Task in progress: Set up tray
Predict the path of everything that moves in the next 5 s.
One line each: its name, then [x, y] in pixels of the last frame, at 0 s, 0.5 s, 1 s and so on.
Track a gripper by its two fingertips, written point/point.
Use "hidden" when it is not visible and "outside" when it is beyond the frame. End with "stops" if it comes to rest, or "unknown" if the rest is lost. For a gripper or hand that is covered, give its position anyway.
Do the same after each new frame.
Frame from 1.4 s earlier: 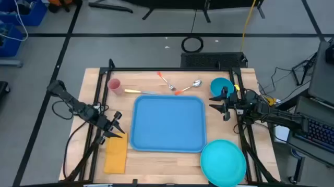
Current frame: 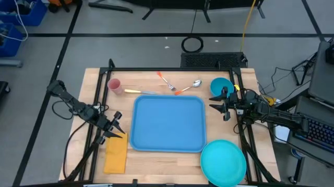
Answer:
robot's left gripper: [125, 134]/[122, 138] [125, 134]/[122, 138] [125, 134]/[122, 138] [125, 134]/[122, 138] [125, 134]/[122, 138] [125, 134]/[122, 138] [124, 124]/[122, 128] [128, 116]/[128, 121] stops
robot's right gripper: [209, 105]/[209, 99] [209, 105]/[209, 100] [209, 105]/[209, 100] [213, 100]/[213, 95] [215, 95]/[214, 90] [210, 91]/[210, 87] [204, 96]/[205, 92] [203, 99]/[204, 94] [203, 116]/[202, 112] [208, 138]/[205, 133] [214, 143]/[212, 137]

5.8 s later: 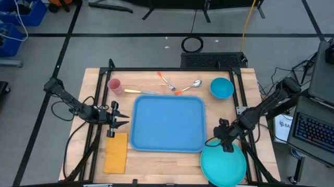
teal plate: [223, 163] [223, 163] [223, 163] [222, 165] [221, 168] [208, 165] [191, 148] [175, 129] [171, 122] stops
robot's right gripper: [219, 145]/[218, 137] [218, 145]/[217, 138] [217, 143]/[217, 141] [218, 143]/[218, 143] [216, 148]/[215, 148] [204, 141]/[203, 141] [191, 124]/[191, 124] [180, 108]/[180, 108] [177, 100]/[177, 100] [179, 104]/[179, 104] [178, 105]/[178, 105]

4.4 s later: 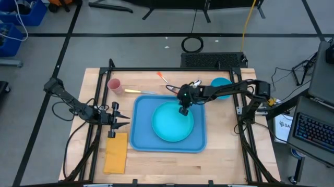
robot's right gripper: [179, 104]/[179, 104] [178, 105]/[178, 105] [176, 106]/[176, 106] [177, 107]/[177, 106] [176, 108]/[176, 106] [174, 108]/[175, 104] [192, 94]/[193, 91] [207, 92]/[209, 89] [211, 93]/[215, 88] [211, 94]/[215, 90] [213, 97]/[214, 96]

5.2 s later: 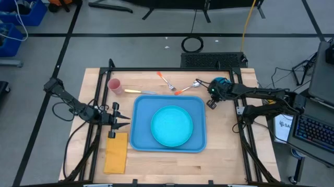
blue bowl: [221, 88] [210, 95] [200, 102] [189, 109] [181, 117] [173, 125] [172, 123] stops
robot's right gripper: [212, 96]/[212, 96] [204, 96]/[204, 96] [191, 107]/[191, 106] [188, 125]/[188, 125] [180, 135]/[180, 135] [178, 139]/[178, 139] [176, 135]/[176, 135] [177, 136]/[177, 136] [176, 136]/[176, 136] [176, 137]/[176, 135] [175, 137]/[174, 134]

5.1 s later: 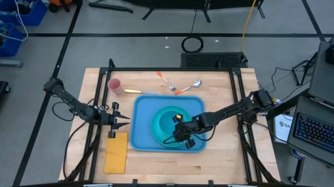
pink cup: [115, 87] [115, 87] [115, 87] [115, 87] [115, 87] [115, 87] hidden [116, 87] [117, 86] [119, 85] [131, 84]
robot's left gripper: [130, 119]/[130, 123] [130, 118]/[129, 122] [127, 119]/[126, 123] [131, 108]/[131, 111] [130, 90]/[132, 92] [125, 84]/[129, 86] [120, 82]/[127, 84] [119, 83]/[126, 85] [121, 84]/[123, 84] [123, 84]/[123, 84] [134, 82]/[134, 82]
robot's right gripper: [175, 135]/[174, 132] [176, 138]/[175, 135] [183, 149]/[182, 147] [195, 151]/[194, 149] [196, 151]/[195, 149] [196, 150]/[195, 149] [196, 150]/[195, 148] [196, 150]/[195, 148] [197, 148]/[196, 146] stops

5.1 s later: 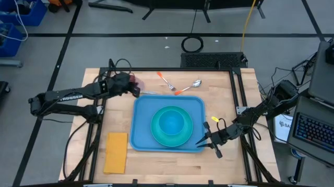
pink cup: [135, 84] [157, 91] [173, 94] [185, 97] [191, 102] [193, 105] [194, 108] stops
robot's left gripper: [139, 82]/[139, 82] [156, 91]/[156, 91] [173, 94]/[173, 94] [188, 98]/[188, 98] [194, 103]/[194, 103] [195, 106]/[195, 106] [196, 110]/[196, 110] [196, 110]/[196, 111] stops
robot's right gripper: [196, 147]/[196, 145] [196, 147]/[196, 145] [197, 147]/[196, 145] [202, 154]/[201, 152] [207, 159]/[206, 157] stops

